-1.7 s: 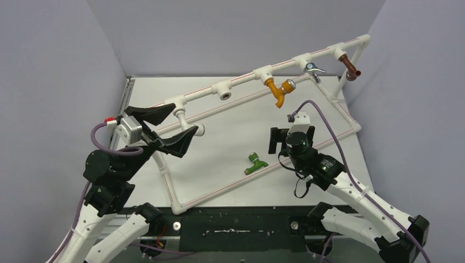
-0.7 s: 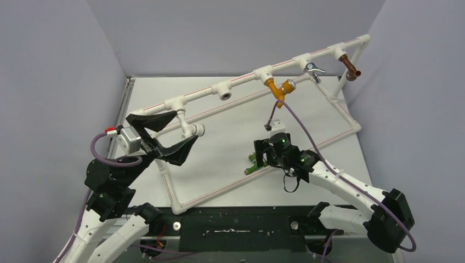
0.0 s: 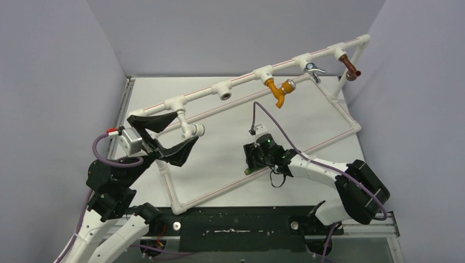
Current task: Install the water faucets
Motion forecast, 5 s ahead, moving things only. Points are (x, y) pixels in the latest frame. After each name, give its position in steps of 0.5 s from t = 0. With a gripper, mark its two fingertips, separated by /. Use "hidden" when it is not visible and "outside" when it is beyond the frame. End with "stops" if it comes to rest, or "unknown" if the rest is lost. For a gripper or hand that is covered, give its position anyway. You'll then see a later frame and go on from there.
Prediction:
green faucet with chrome cap: (256, 164) (256, 164) (256, 163) (251, 163) (247, 163) (243, 163) (245, 161) (247, 158) (244, 158) (237, 158) (223, 156)
robot's left gripper: (177, 113)/(197, 135) (180, 111)/(199, 133) (181, 114)/(197, 137) (199, 132)/(208, 151) (207, 147)/(214, 160) (198, 154)/(209, 162) (200, 140)/(215, 145) (202, 128)/(217, 132) (197, 128)/(214, 133) (189, 152)/(204, 157) (197, 163)/(208, 166)
robot's right gripper: (247, 161)/(260, 156) (249, 159)/(258, 155) (251, 158)/(258, 154) (246, 152)/(254, 148) (234, 159)/(243, 154) (238, 155)/(247, 151) (242, 152)/(251, 149) (243, 150)/(253, 147) (244, 149)/(254, 146) (233, 151)/(243, 147) (218, 149)/(227, 146)

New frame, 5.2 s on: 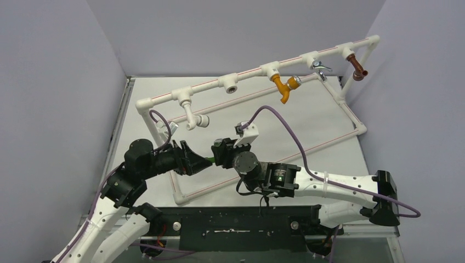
green faucet with chrome cap: (219, 155) (213, 153) (213, 152) (216, 154) (222, 155) (224, 154) (224, 152) (224, 152) (224, 152) (227, 146) (244, 133)
robot's left gripper: (202, 160)/(211, 162) (207, 159)/(212, 160) (209, 159)/(212, 160) (209, 158)/(212, 159) (215, 160)/(217, 162) (218, 157)/(218, 161) (219, 155)/(219, 159) (219, 155)/(219, 158) (219, 153)/(219, 157) (217, 145)/(219, 157) (209, 143)/(216, 155)
robot's right gripper: (214, 147)/(223, 145) (208, 144)/(218, 143) (208, 144)/(218, 142) (215, 149)/(233, 141) (232, 149)/(244, 134) (234, 167)/(233, 148) (229, 167)/(227, 152) (228, 163)/(227, 155) (227, 159)/(227, 155) (230, 154)/(230, 150) (246, 141)/(248, 136)

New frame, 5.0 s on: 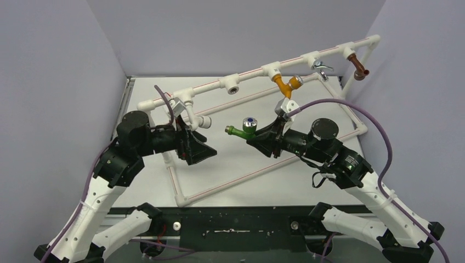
green faucet with chrome cap: (245, 131) (249, 130) (247, 131) (246, 133) (246, 135) (247, 137) (248, 137) (252, 131) (250, 125) (245, 122) (241, 120)
white pipe frame with faucets: (259, 118) (254, 109) (254, 109) (254, 109) (254, 109) (254, 109) (255, 111) (257, 117) (258, 123) stops
robot's left gripper: (206, 139)/(215, 151) (180, 105)/(199, 110) (166, 76)/(188, 80) (161, 54)/(184, 55) (141, 49)/(155, 48) (138, 53)/(143, 53) (149, 64)/(152, 64) (158, 77)/(160, 77) (152, 88)/(163, 86) (142, 89)/(161, 82) (143, 89)/(163, 80)
robot's right gripper: (248, 139)/(250, 135) (252, 137)/(256, 133) (249, 139)/(253, 135) (248, 139)/(251, 135) (248, 143)/(251, 139) (248, 145)/(251, 141) (250, 145)/(253, 141) (253, 139)/(256, 135) (250, 133)/(254, 129) (248, 129)/(252, 124) (243, 126)/(248, 123)

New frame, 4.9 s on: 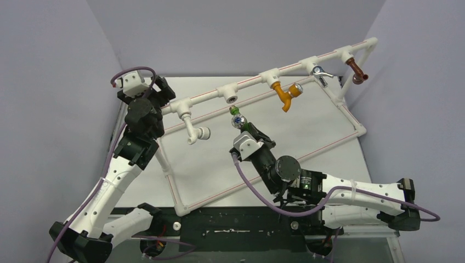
green faucet with chrome cap: (240, 120) (242, 117) (241, 113) (239, 110) (238, 109) (237, 108) (238, 107) stops
robot's right gripper: (243, 126)/(248, 123) (246, 122)/(251, 119) (243, 120)/(248, 116) (241, 118)/(246, 115) (240, 118)/(245, 114) (239, 117)/(244, 114) (238, 115)/(243, 113) stops

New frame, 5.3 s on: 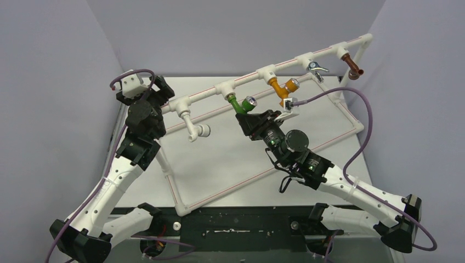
robot's right gripper: (238, 113)/(241, 113) (237, 113)/(240, 114) (237, 112)/(239, 114) (237, 112)/(238, 114) (237, 111)/(236, 115) (236, 109)/(233, 113) (239, 111)/(236, 115) (239, 111)/(236, 115) (242, 107)/(237, 114) (251, 100)/(242, 112) (258, 107)/(251, 121)

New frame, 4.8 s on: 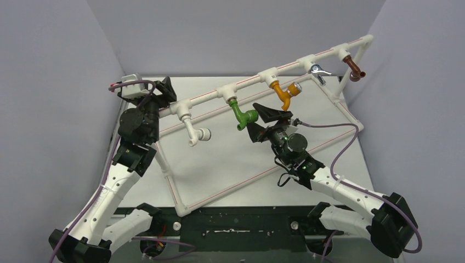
robot's right gripper: (254, 104)/(246, 118) (268, 114)/(268, 125) (265, 120)/(279, 113) (259, 130)/(275, 106) (242, 139)/(250, 115) (236, 131)/(242, 117) (241, 117)/(246, 110) (240, 116)/(245, 111) (237, 116)/(244, 111) stops

